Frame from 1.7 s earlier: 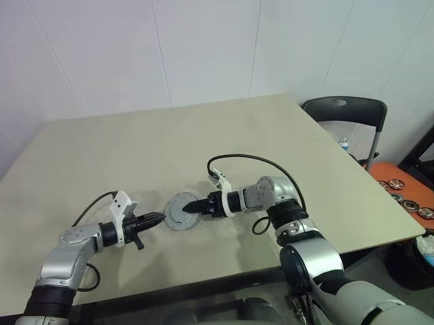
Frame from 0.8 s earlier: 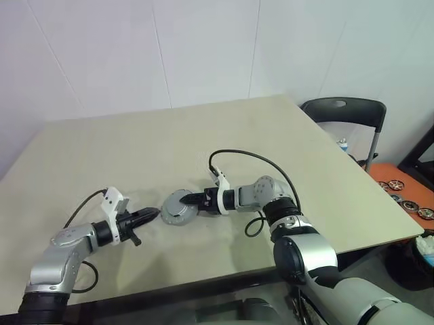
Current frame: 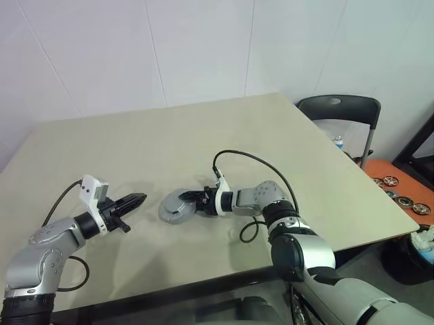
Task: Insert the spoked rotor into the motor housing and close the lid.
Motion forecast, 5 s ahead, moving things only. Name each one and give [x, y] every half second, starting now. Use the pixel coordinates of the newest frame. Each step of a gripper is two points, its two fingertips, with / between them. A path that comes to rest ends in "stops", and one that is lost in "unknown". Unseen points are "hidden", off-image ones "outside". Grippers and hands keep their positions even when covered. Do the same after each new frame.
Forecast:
round gray motor housing with lid: [177, 207] [176, 189] [174, 177] [174, 173] [177, 174] [180, 175] [181, 174] [181, 175] [179, 176] [179, 176] [179, 173]
left gripper: [147, 195]/[144, 196] [144, 193]/[142, 194] [142, 179]/[140, 183] [146, 169]/[145, 176] [156, 168]/[154, 178] [165, 166]/[163, 179] [162, 167]/[166, 182] [163, 167]/[171, 185] [171, 167]/[176, 186] [178, 165]/[180, 185] [178, 164]/[178, 181]
right gripper: [178, 196]/[184, 207] [179, 179]/[181, 191] [177, 167]/[179, 180] [177, 163]/[179, 175] [179, 164]/[181, 176] stops

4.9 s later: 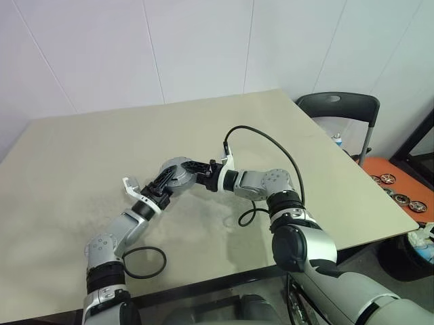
round gray motor housing with lid: [178, 174] [181, 171] [183, 170] [164, 164] [106, 169] [75, 185] [69, 199] [64, 203] [68, 202] [67, 204] [71, 200]
left gripper: [177, 165]/[178, 181] [179, 163]/[180, 179] [181, 161]/[181, 178] [162, 155]/[163, 173] [106, 160]/[108, 177] [76, 176]/[79, 191] [73, 190]/[75, 204] [58, 193]/[53, 212] [58, 188]/[42, 208] [144, 188]/[133, 174] [154, 192]/[145, 172]
right gripper: [180, 165]/[182, 177] [179, 161]/[185, 176] [177, 159]/[187, 175] [180, 156]/[189, 172] [178, 157]/[188, 173] [178, 159]/[188, 175] [178, 160]/[190, 176] [177, 162]/[188, 176] [176, 165]/[186, 173] [186, 181]/[190, 165] [198, 203]/[191, 174]

